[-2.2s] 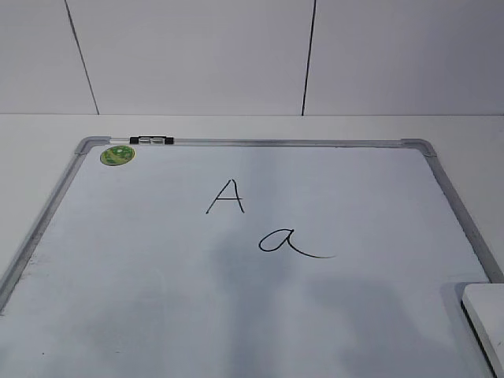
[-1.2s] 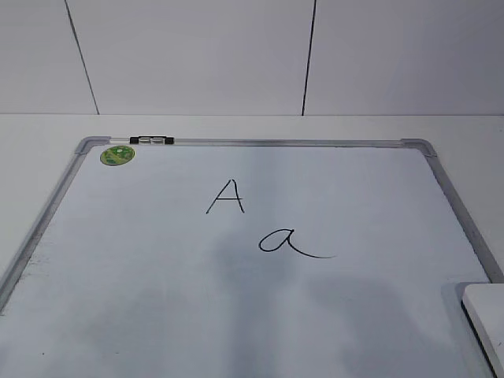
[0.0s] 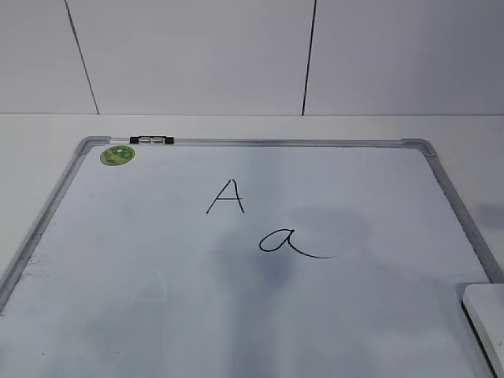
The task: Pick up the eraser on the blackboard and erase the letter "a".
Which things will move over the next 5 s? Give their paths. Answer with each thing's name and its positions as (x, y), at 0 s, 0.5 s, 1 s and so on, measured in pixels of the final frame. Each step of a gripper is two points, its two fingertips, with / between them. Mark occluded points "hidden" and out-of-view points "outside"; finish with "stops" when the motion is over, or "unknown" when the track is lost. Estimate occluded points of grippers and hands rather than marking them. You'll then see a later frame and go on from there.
right gripper: outside outside outside outside outside outside (502, 347)/(502, 344) (498, 350)/(502, 347) (491, 352)/(502, 348) (486, 354)/(502, 351) (484, 358)/(502, 354)

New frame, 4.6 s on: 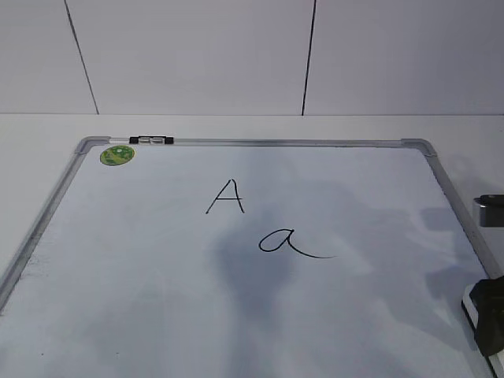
white board eraser: (498, 329) (498, 329) (498, 329) (498, 329) (498, 329) (497, 326) (495, 320) (498, 311) (502, 300) stops
right gripper: (485, 355)/(502, 352) (484, 358)/(502, 355) (484, 361)/(502, 357) (484, 360)/(502, 356) (484, 360)/(502, 355) (483, 356)/(502, 350) (481, 346)/(502, 340) (486, 339)/(502, 333) (498, 334)/(502, 328) (502, 333)/(502, 327) (502, 333)/(502, 326)

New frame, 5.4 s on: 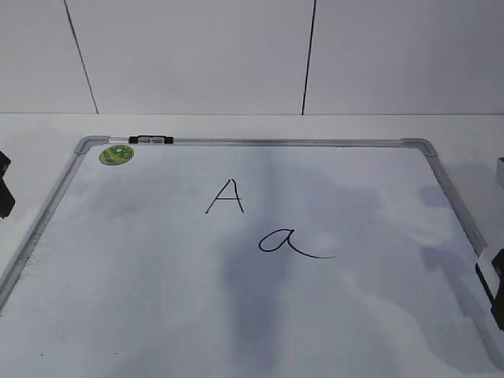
white board eraser: (502, 294) (502, 289) (502, 289) (502, 288) (491, 269) (438, 252) (358, 238) (322, 233) (314, 235) (316, 233) (333, 218)
left gripper: (4, 217)/(0, 216) (25, 241)/(0, 239) (30, 253)/(9, 254) (28, 253)/(19, 254) stops
right gripper: (502, 329)/(502, 323) (498, 322)/(502, 316) (498, 322)/(502, 316) (497, 321)/(502, 315) (472, 289)/(502, 279) (415, 265)/(458, 251) (335, 248)/(380, 228) (298, 243)/(345, 220) (290, 246)/(337, 222) (292, 243)/(338, 220) (310, 227)/(356, 205)

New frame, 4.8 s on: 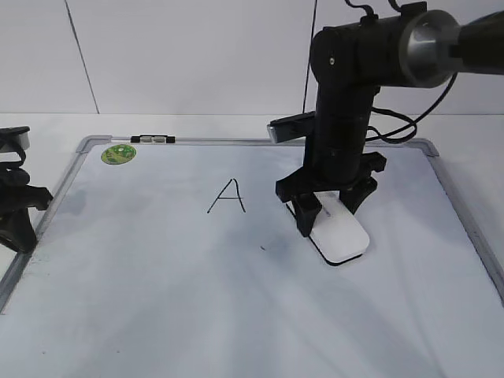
white board eraser: (328, 226) (343, 200) (334, 218) (288, 254) (265, 273) (328, 227) (359, 211) (396, 201) (421, 206) (446, 211) (452, 215)
right gripper: (306, 235)/(351, 213) (318, 209)/(366, 187) (310, 228)/(357, 206) (263, 267)/(307, 234) (239, 288)/(283, 250) (305, 238)/(350, 213) (335, 221)/(383, 197) (370, 209)/(422, 187) (394, 213)/(447, 196) (419, 216)/(473, 205) (426, 218)/(480, 211)

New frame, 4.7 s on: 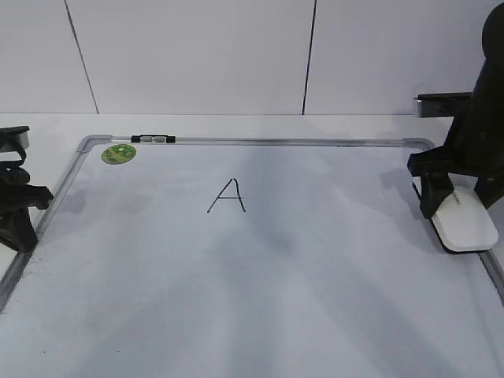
white board eraser: (455, 213) (451, 216) (447, 220) stops
left gripper: (29, 251)/(23, 252) (29, 251)/(23, 252) (30, 251)/(24, 252) (30, 251)/(23, 252) (32, 244)/(18, 244) (17, 190)/(3, 190) outside outside outside outside outside
right gripper: (428, 217)/(482, 209) (425, 218)/(479, 212) (423, 219)/(476, 215) (431, 210)/(485, 205) (440, 179)/(495, 176) (459, 161)/(502, 159) outside outside outside outside outside

